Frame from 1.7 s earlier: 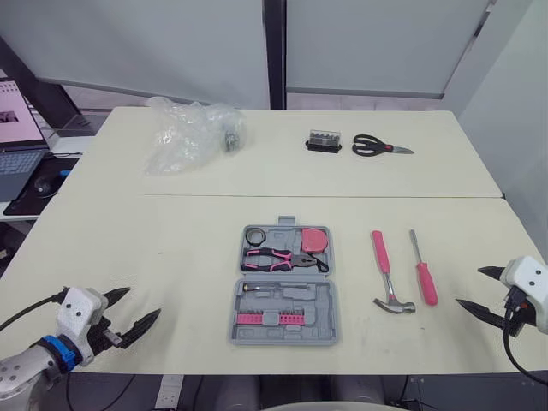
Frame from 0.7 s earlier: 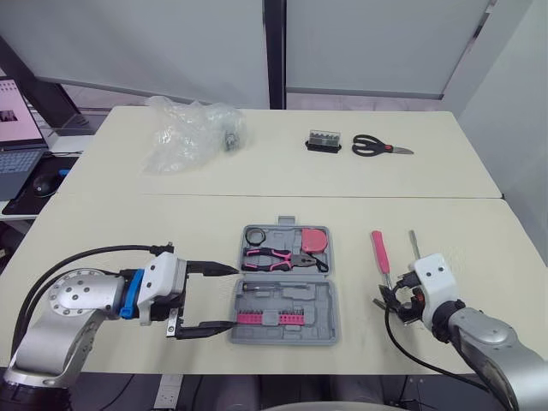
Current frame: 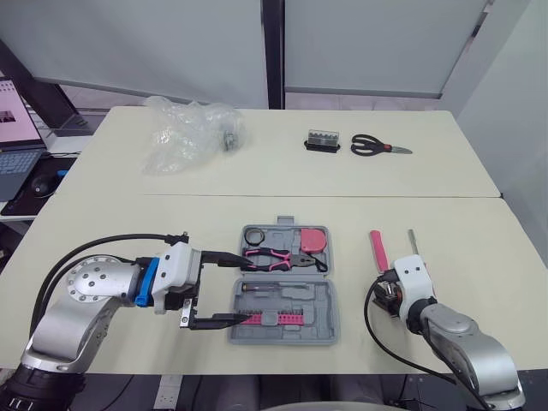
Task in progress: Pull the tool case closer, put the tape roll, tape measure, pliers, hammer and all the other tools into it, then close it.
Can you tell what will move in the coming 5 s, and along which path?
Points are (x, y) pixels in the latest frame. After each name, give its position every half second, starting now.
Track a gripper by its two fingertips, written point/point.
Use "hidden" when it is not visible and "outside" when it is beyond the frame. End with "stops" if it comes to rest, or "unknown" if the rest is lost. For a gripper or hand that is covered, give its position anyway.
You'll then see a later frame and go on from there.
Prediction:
pink-handled claw hammer: (387, 274) (382, 269) (365, 272) (319, 292) (301, 297) (292, 298) (284, 298) stops
left gripper: (254, 263)/(252, 316) (239, 257)/(243, 305) (207, 271)/(212, 317) (196, 283)/(199, 329) (196, 285)/(198, 332) (196, 285)/(197, 332) (196, 286)/(198, 333) (197, 287)/(200, 333) (200, 285)/(203, 331) (202, 285)/(206, 331) (203, 285)/(209, 331)
right gripper: (374, 289)/(396, 283) (382, 281)/(391, 278) (375, 278)/(377, 275) (333, 295)/(334, 291) (316, 299)/(316, 295) (306, 298)/(306, 295) (299, 298)/(299, 294) (294, 295)/(294, 291) (292, 295)/(292, 292) (289, 300)/(289, 296) (283, 304)/(283, 301)

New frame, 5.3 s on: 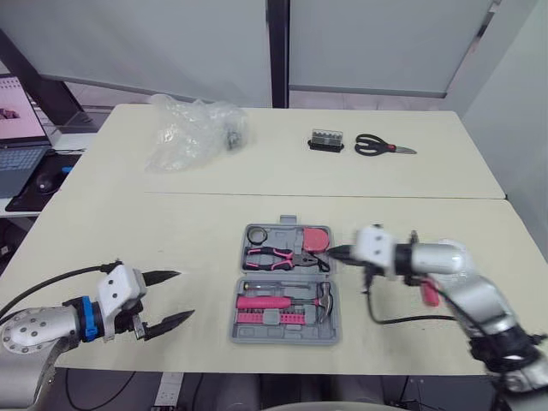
pink-handled screwdriver: (423, 270) (423, 270) (423, 270) (423, 270) (423, 270) (423, 270) (415, 272) (395, 277) (376, 282) (364, 283) (359, 283)
left gripper: (181, 273)/(194, 311) (100, 295)/(134, 310) (95, 298)/(132, 311) (112, 281)/(144, 300) (135, 277)/(163, 300) (200, 265)/(218, 304) (240, 258)/(251, 307) stops
right gripper: (326, 253)/(327, 250) (466, 272)/(474, 265) (474, 299)/(500, 276) (475, 316)/(496, 286) (461, 307)/(482, 279) (421, 281)/(450, 265) (392, 268)/(422, 260) (380, 274)/(400, 268) (368, 280)/(379, 276) (357, 279)/(369, 278) (366, 274)/(372, 254)

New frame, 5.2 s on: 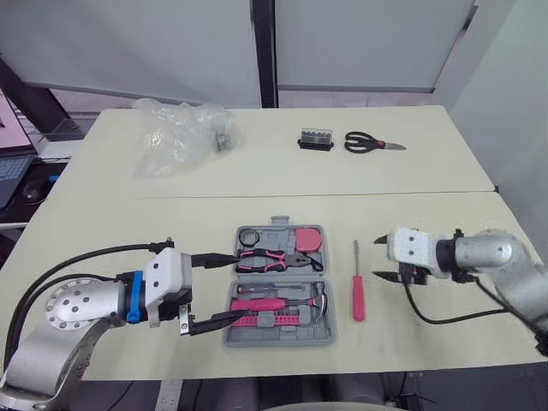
pink-handled screwdriver: (358, 283) (358, 283) (358, 282) (369, 285) (406, 302) (396, 295) (385, 288) (381, 285) (380, 284) (374, 277) (332, 313)
left gripper: (241, 259)/(250, 311) (251, 265)/(258, 316) (256, 266)/(263, 317) (255, 262)/(265, 313) (263, 257)/(273, 308) (265, 254)/(275, 305) (268, 251)/(278, 302) (264, 256)/(272, 307) (257, 265)/(259, 317) (227, 268)/(234, 316) (202, 291)/(203, 341)
right gripper: (372, 272)/(373, 242) (371, 280)/(356, 267) (368, 284)/(347, 282) (371, 289)/(362, 284) (396, 305)/(399, 293) (383, 295)/(396, 283) (370, 285)/(392, 274) (366, 279)/(387, 270) (367, 275)/(381, 270) (363, 274)/(371, 266) (325, 318)/(327, 307)

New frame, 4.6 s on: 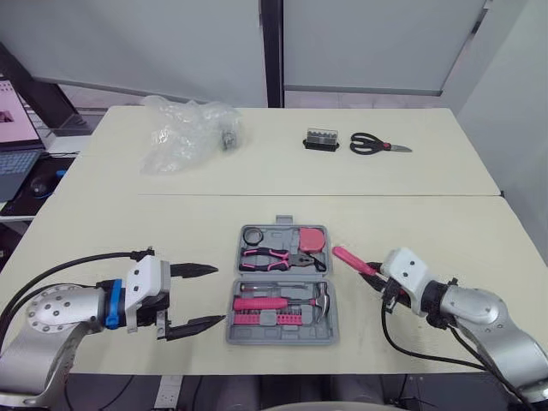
pink-handled screwdriver: (371, 272) (323, 323) (289, 331) (280, 330) (275, 328) (272, 327) (273, 330) stops
left gripper: (218, 270)/(226, 316) (198, 296)/(197, 348) (193, 313)/(191, 367) (192, 315)/(188, 369) (195, 310)/(193, 364) (198, 307)/(197, 360) (201, 307)/(200, 359) (203, 306)/(204, 358) (202, 305)/(205, 356) (181, 271)/(196, 307) (208, 275)/(213, 287)
right gripper: (360, 272)/(366, 263) (317, 330)/(318, 319) (282, 338)/(281, 325) (275, 336)/(275, 325) (270, 334)/(270, 323) (266, 333)/(266, 322) (266, 328)/(266, 320) (265, 321)/(265, 318) (268, 327)/(268, 323) (301, 278)/(301, 275) (335, 275)/(335, 272)

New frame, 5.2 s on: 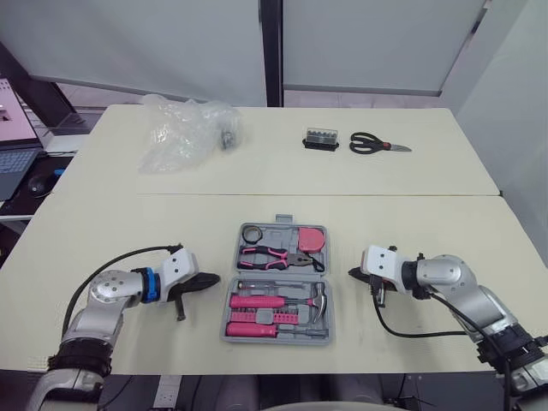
pink-handled claw hammer: (280, 301) (282, 301) (280, 305) (281, 314) (282, 319) (282, 321) (282, 324) stops
pink-handled screwdriver: (276, 331) (277, 331) (276, 336) (278, 345) (278, 351) (278, 354) (278, 357) stops
grey plastic tool case: (280, 284) (282, 284) (280, 288) (281, 296) (282, 300) (282, 303) (282, 305) stops
black tape roll: (250, 235) (254, 234) (252, 238) (251, 244) (251, 248) (250, 249) (250, 251) stops
pink tape measure: (309, 240) (313, 241) (311, 242) (311, 248) (312, 252) (312, 254) stops
pink and black pliers: (273, 259) (277, 259) (274, 262) (275, 269) (275, 273) (274, 275) stops
clear tester screwdriver: (269, 286) (272, 285) (271, 289) (271, 298) (271, 303) (271, 305) (271, 307) stops
left gripper: (219, 277)/(220, 279) (237, 268)/(238, 271) (240, 276)/(240, 278) (240, 284)/(240, 287) (240, 289)/(240, 291) (240, 291)/(240, 293) (240, 293)/(240, 295) (239, 295)/(239, 298) (225, 298)/(225, 301) (227, 313)/(227, 316) (261, 335)/(261, 338)
right gripper: (348, 274)/(348, 271) (329, 282)/(329, 279) (325, 282)/(325, 279) (324, 288)/(324, 285) (323, 292)/(323, 289) (323, 294)/(323, 291) (323, 296)/(323, 294) (322, 297)/(322, 295) (332, 301)/(332, 297) (352, 304)/(352, 301) (356, 308)/(356, 305)

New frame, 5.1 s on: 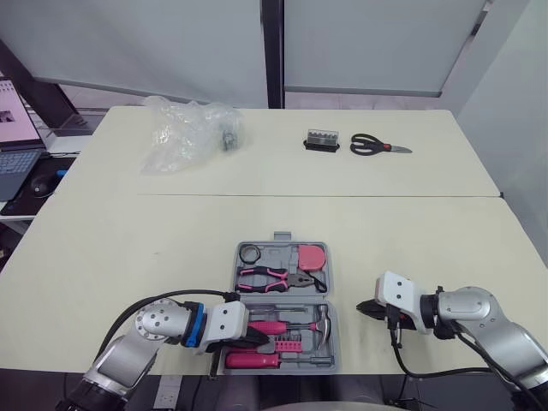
grey plastic tool case: (281, 308) (281, 308) (281, 308) (281, 308) (283, 307) (282, 306) (282, 304) (279, 312) (280, 325) (281, 335) (281, 335)
black tape roll: (249, 253) (249, 253) (249, 253) (249, 253) (252, 253) (247, 252) (241, 251) (236, 259) hidden hidden hidden
pink tape measure: (312, 257) (312, 257) (312, 257) (312, 257) (313, 256) (313, 254) (313, 253) (314, 269) (316, 283) hidden hidden
left gripper: (269, 339)/(269, 342) (270, 342)/(270, 346) (273, 342)/(273, 346) (275, 342)/(275, 346) (277, 342)/(277, 346) (277, 342)/(277, 346) (277, 342)/(277, 345) (244, 332)/(244, 336) (206, 332)/(206, 335) (206, 325)/(206, 328) (226, 324)/(226, 327)
right gripper: (356, 308)/(356, 306) (359, 301)/(359, 298) (337, 273)/(350, 262) (319, 269)/(332, 266) (305, 262)/(325, 262) (298, 262)/(322, 250) (292, 262)/(318, 239) (300, 287)/(307, 249) (329, 318)/(328, 275) (359, 334)/(354, 306) (339, 336)/(339, 332)

